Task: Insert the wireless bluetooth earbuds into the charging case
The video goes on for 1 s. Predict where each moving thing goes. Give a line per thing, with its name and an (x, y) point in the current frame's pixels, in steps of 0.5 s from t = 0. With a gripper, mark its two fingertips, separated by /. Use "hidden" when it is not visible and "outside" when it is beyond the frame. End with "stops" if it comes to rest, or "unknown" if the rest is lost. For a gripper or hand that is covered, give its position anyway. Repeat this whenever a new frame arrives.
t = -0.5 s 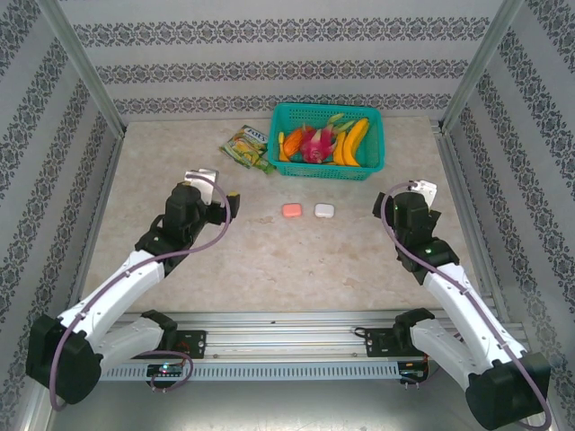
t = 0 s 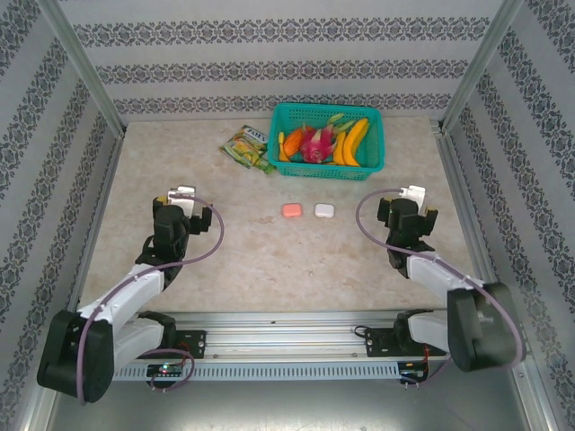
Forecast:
robot's right gripper: (393, 201)/(425, 209) (377, 205)/(408, 208) (375, 193)/(406, 194)

